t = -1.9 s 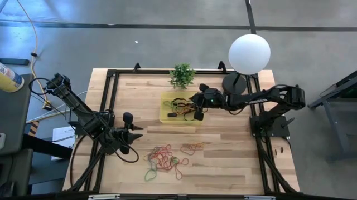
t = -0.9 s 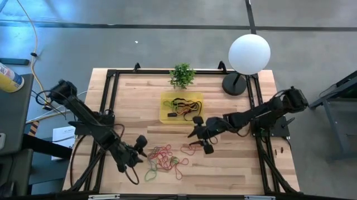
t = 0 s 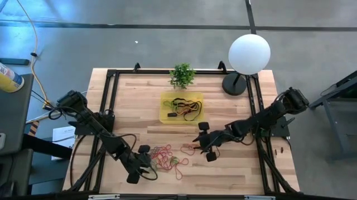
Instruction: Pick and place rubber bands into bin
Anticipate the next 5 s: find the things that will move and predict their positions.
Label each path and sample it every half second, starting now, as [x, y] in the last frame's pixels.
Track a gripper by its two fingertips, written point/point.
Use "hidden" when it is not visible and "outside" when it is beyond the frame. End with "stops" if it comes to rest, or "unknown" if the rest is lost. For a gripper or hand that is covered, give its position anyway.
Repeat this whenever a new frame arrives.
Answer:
robot's left gripper: [151, 168]/[149, 173] [148, 163]/[146, 168] [151, 162]/[148, 167] [153, 163]/[150, 167] [154, 165]/[150, 168] [154, 164]/[149, 167] [153, 164]/[150, 166] [151, 165]/[151, 165] [154, 160]/[154, 160] [163, 140]/[163, 140] [173, 112]/[173, 112]

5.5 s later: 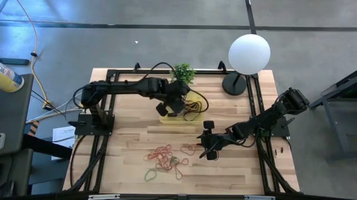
robot's left gripper: [180, 103]/[180, 103] [181, 103]/[179, 104] [178, 105]/[174, 108] [162, 131]/[159, 133] [145, 142]/[142, 144] [138, 143]/[137, 146] [137, 146]/[136, 148] [138, 145]/[137, 148] stops

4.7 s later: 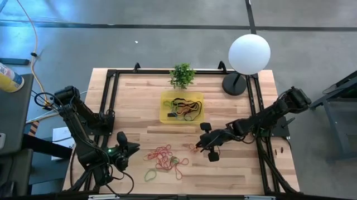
orange rubber band: [194, 148] [192, 148] [190, 134] [188, 121] [185, 117] [182, 114] stops
robot's left gripper: [140, 145]/[140, 148] [140, 145]/[140, 148] [140, 145]/[140, 147] [140, 145]/[140, 147] [140, 144]/[140, 147] [140, 144]/[140, 147] [140, 144]/[140, 147] [141, 143]/[141, 146] [153, 148]/[152, 150] [154, 155]/[152, 158] [154, 154]/[153, 157]
robot's right gripper: [196, 147]/[195, 146] [194, 141]/[194, 141] [187, 139]/[187, 139] [183, 113]/[183, 113] [181, 103]/[181, 103] [181, 107]/[181, 102] [188, 106]/[189, 99] [182, 106]/[182, 99] [182, 115]/[181, 108] [184, 136]/[182, 129] [186, 140]/[184, 132]

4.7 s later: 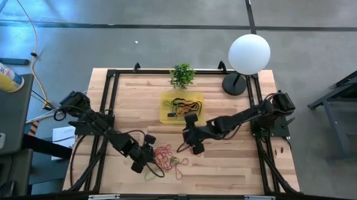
red rubber band: [160, 151] [160, 151] [161, 151] [161, 150] [161, 148] [161, 145] [161, 141] stops
robot's left gripper: [154, 155]/[153, 158] [154, 155]/[153, 158] [155, 158]/[154, 161] [153, 158]/[153, 159] [155, 154]/[155, 154] [159, 143]/[159, 143] [155, 136]/[155, 136] [160, 126]/[160, 126] [170, 104]/[170, 104] [173, 106]/[173, 108] [173, 110]/[171, 116]
robot's right gripper: [184, 139]/[183, 131] [186, 140]/[185, 132] [186, 139]/[185, 132] [186, 139]/[185, 132] [188, 138]/[187, 132] [188, 137]/[188, 132] [189, 136]/[189, 132] [189, 137]/[188, 132] [191, 143]/[190, 138] [192, 148]/[192, 144] [194, 149]/[194, 145]

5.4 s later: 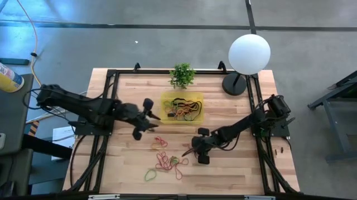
red rubber band: [193, 149] [191, 147] [190, 146] [191, 130] [189, 117] [187, 109] [185, 111] stops
robot's left gripper: [161, 120]/[159, 125] [152, 124]/[151, 128] [145, 135]/[144, 140] [144, 141]/[143, 145] [147, 145]/[146, 149] [150, 147]/[149, 152] [150, 147]/[149, 151] [150, 144]/[149, 148] [154, 136]/[153, 140] [157, 136]/[156, 140] [157, 135]/[156, 139]
robot's right gripper: [195, 152]/[195, 148] [195, 148]/[195, 147] [193, 144]/[193, 144] [192, 129]/[192, 129] [187, 110]/[187, 110] [189, 102]/[189, 102] [189, 106]/[189, 105] [187, 113]/[187, 106] [188, 134]/[187, 127] [192, 146]/[191, 140] [192, 147]/[191, 140]

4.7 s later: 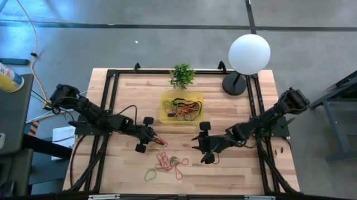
yellow rubber band: [157, 146] [157, 146] [157, 145] [157, 145] [161, 143] [171, 141] [175, 120] [177, 107] stops
robot's left gripper: [157, 136]/[156, 140] [158, 135]/[157, 139] [158, 136]/[157, 140] [157, 138]/[157, 139] [162, 139]/[162, 139] [174, 135]/[174, 135] [179, 105]/[179, 105] [177, 100]/[177, 100] [178, 101]/[177, 104] [163, 129]/[160, 134] [161, 137]/[160, 140]
robot's right gripper: [192, 147]/[191, 141] [192, 147]/[191, 140] [192, 146]/[191, 140] [192, 146]/[191, 141] [192, 146]/[192, 141] [195, 147]/[194, 142] [198, 154]/[198, 148] [200, 156]/[200, 150] [200, 156]/[200, 150] [199, 151]/[199, 145] [197, 149]/[197, 143]

